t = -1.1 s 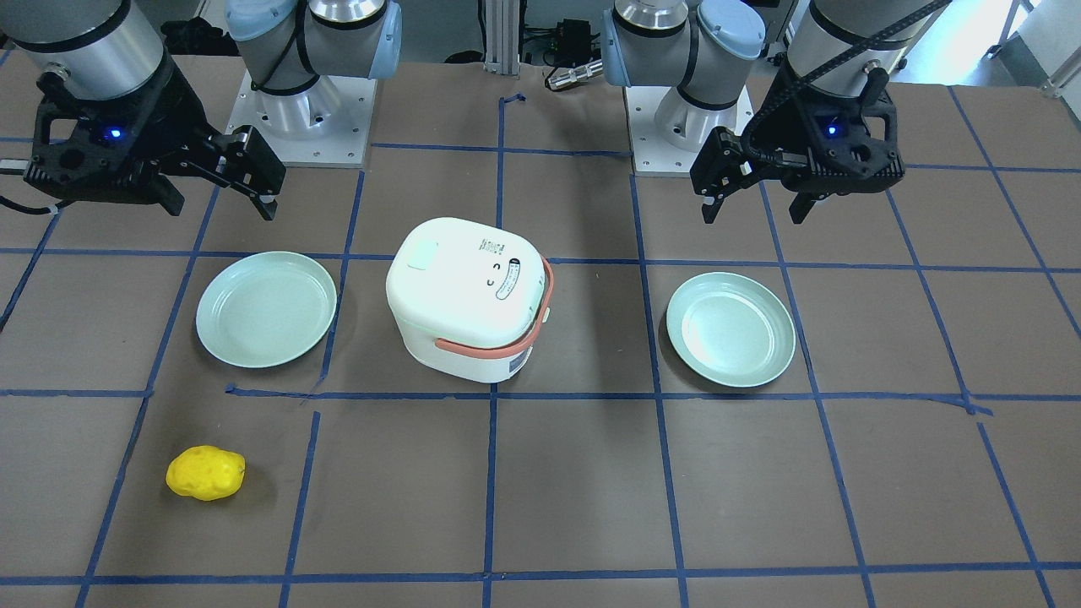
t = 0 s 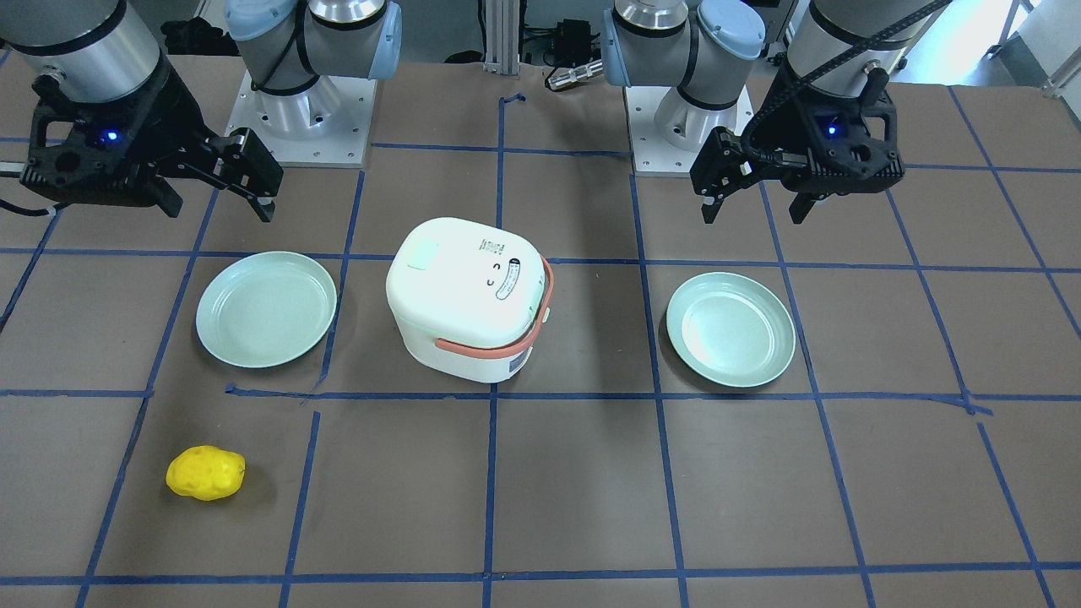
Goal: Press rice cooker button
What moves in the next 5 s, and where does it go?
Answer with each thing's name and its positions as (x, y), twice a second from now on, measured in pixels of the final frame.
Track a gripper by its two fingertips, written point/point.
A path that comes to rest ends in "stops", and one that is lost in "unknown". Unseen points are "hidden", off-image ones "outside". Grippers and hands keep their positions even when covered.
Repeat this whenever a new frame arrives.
robot's right gripper: (266, 216)/(180, 210) (273, 224)/(189, 218) (311, 226)/(246, 218) (356, 233)/(356, 233) (401, 258)/(401, 258) (422, 254)/(422, 254) (425, 255)/(424, 255) (423, 256)/(422, 256) (409, 246)/(371, 241) (345, 237)/(262, 222) (283, 243)/(197, 227)

